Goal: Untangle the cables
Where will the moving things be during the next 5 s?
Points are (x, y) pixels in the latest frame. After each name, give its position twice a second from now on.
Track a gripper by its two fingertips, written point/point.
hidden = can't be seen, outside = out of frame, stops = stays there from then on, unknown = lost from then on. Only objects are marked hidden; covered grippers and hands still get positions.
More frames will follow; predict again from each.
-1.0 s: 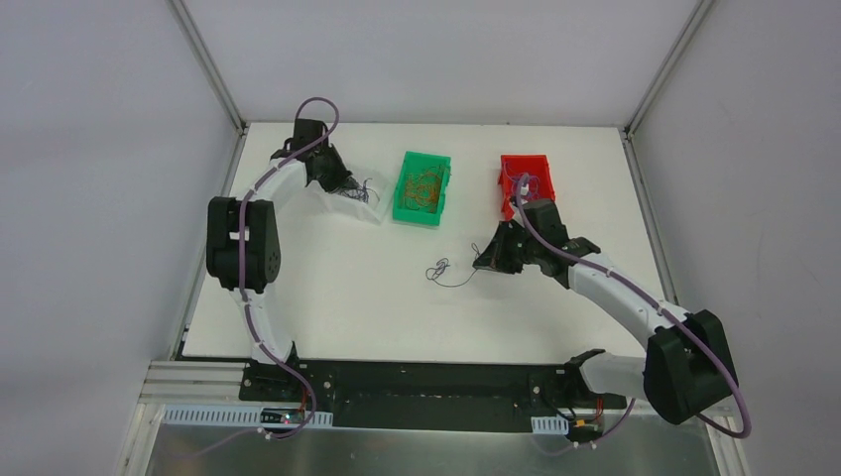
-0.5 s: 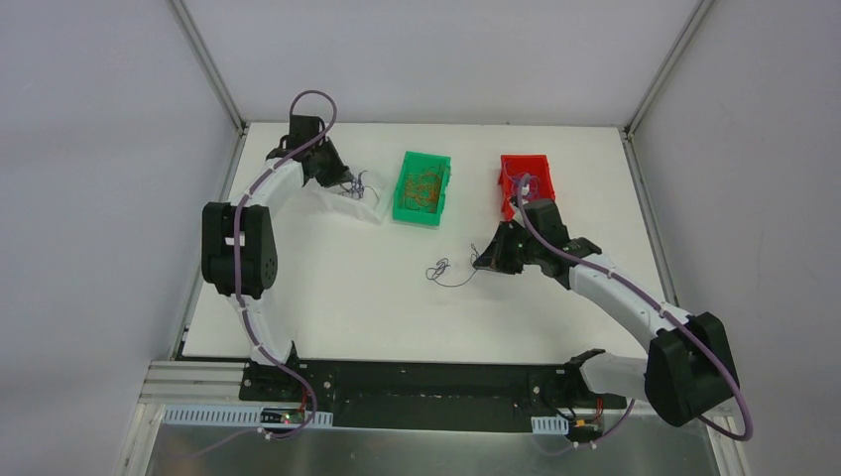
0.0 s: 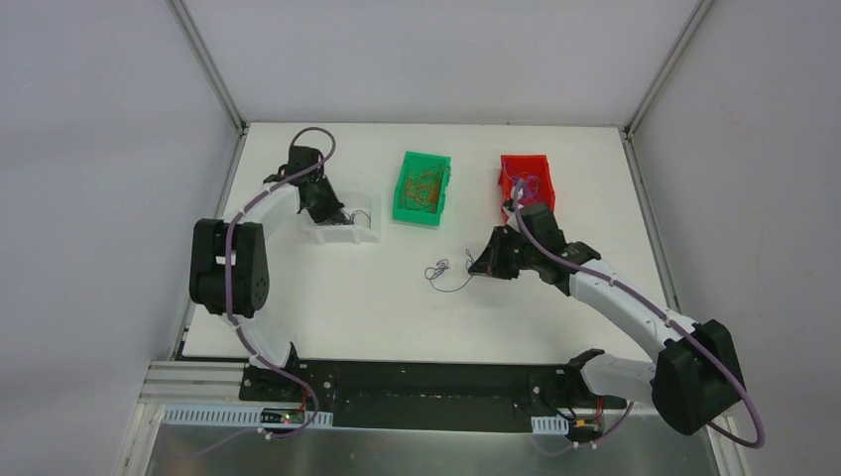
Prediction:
thin dark tangled cable: (448, 272) (429, 280) (409, 288) (402, 291) (402, 291) (402, 291) (402, 291) (402, 291) (400, 292) (398, 295) (391, 285)
robot's left gripper: (346, 217)/(346, 217) (342, 222)/(354, 215) (341, 231)/(376, 221) (355, 271)/(393, 268) (362, 302)/(398, 298) (386, 305)/(423, 312) (399, 279)/(430, 302) (394, 267)/(415, 296) (403, 265)/(422, 293) (400, 275)/(413, 296) (406, 284)/(406, 284)
robot's right gripper: (470, 270)/(470, 270) (420, 262)/(421, 262) (434, 253)/(458, 259) (457, 256)/(488, 263) (461, 259)/(492, 266) (462, 259)/(492, 265) (465, 258)/(496, 264) (474, 257)/(503, 262) stops

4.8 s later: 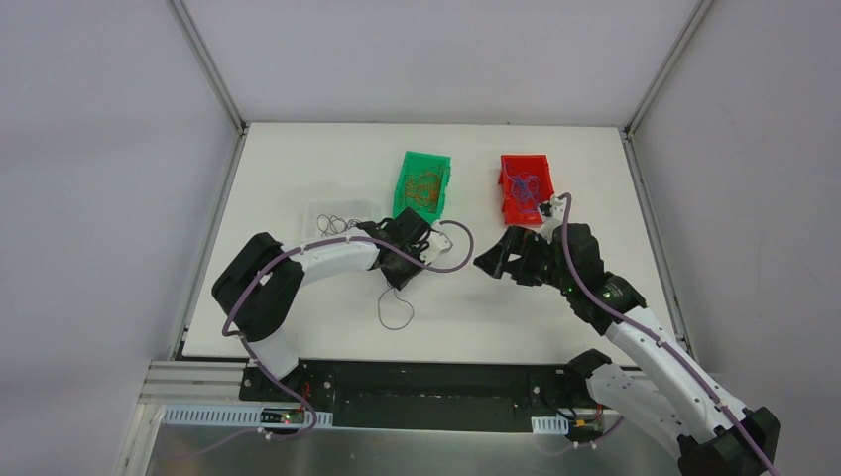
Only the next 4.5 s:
thin dark tangled cable: (397, 298) (381, 264) (364, 229) (353, 228) stops
robot's left gripper: (405, 284)/(405, 284) (407, 257)/(407, 257) (369, 198)/(369, 198) (344, 180)/(344, 180) (341, 204)/(341, 204) (348, 221)/(348, 221) (334, 215)/(353, 215) (309, 216)/(349, 213) (308, 262)/(344, 256) (295, 258)/(332, 252)
robot's right gripper: (476, 260)/(504, 265) (478, 258)/(506, 264) (477, 258)/(505, 265) (476, 258)/(504, 266) (475, 259)/(503, 267) (475, 258)/(502, 267) (476, 258)/(503, 267) (483, 246)/(513, 256) (520, 247)/(550, 259) (537, 240)/(572, 253)

